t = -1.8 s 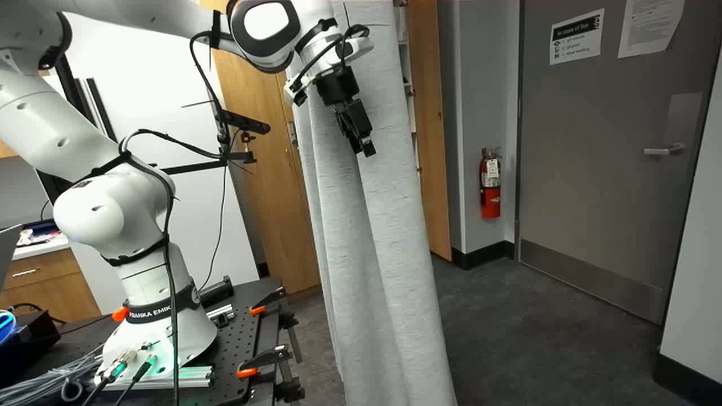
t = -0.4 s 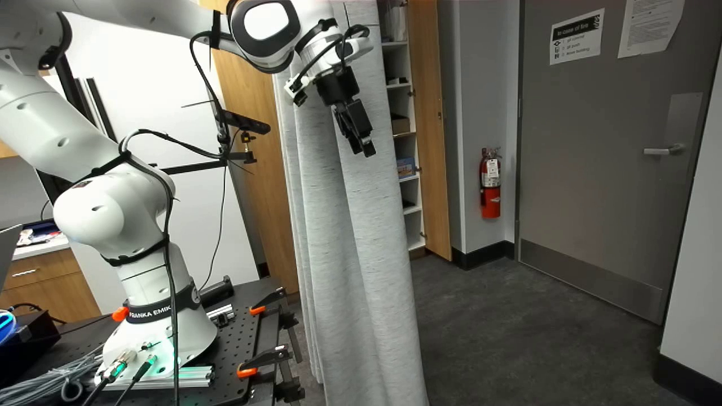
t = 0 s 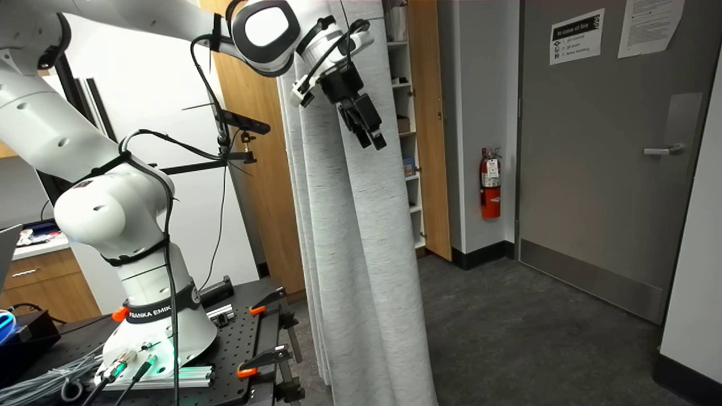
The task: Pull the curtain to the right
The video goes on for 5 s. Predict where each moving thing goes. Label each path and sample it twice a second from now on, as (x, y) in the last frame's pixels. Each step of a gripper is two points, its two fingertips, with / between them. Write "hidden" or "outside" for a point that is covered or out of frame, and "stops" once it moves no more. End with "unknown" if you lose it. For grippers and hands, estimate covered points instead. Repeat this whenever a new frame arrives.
light grey curtain: (355, 203) (368, 203) (369, 203) (360, 203) (354, 203) (355, 203) (359, 202) (366, 198) (371, 197) stops
gripper: (383, 145)/(369, 144) (382, 148)/(362, 143) (382, 146)/(357, 142) (383, 137)/(353, 136) (377, 129)/(345, 130) (372, 136)/(340, 135) (379, 109)/(346, 109) (393, 51)/(360, 56) (411, 41)/(392, 44) (423, 33)/(423, 34) (431, 32)/(430, 32)

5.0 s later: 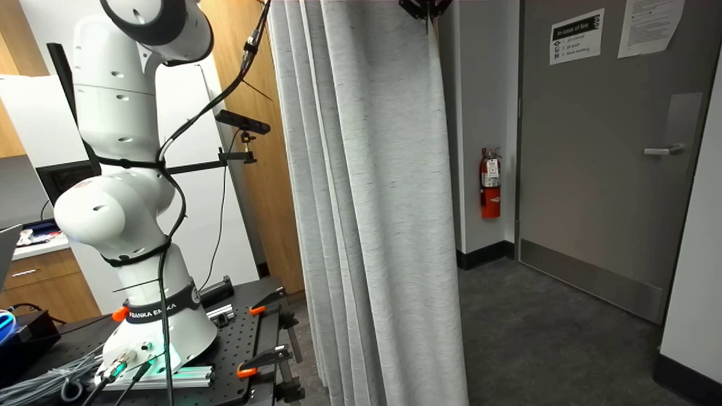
light grey curtain: (373, 196) (399, 196) (455, 200) (514, 198) (525, 198) (524, 198) (522, 198) (520, 198) (519, 198) (516, 198) (484, 196)
gripper: (431, 32)/(430, 32) outside outside outside outside outside outside outside outside outside outside

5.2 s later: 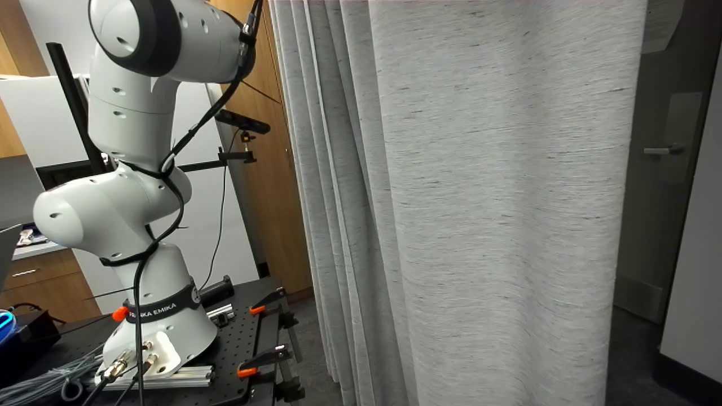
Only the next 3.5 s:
light grey curtain: (464, 194) (427, 192) (420, 193) (429, 196) (432, 196) (425, 196) stops
gripper: outside outside outside (499, 5)/(468, 16) (445, 50)/(424, 58) (443, 47)/(423, 56) (444, 46)/(423, 55) (431, 41)/(411, 50)

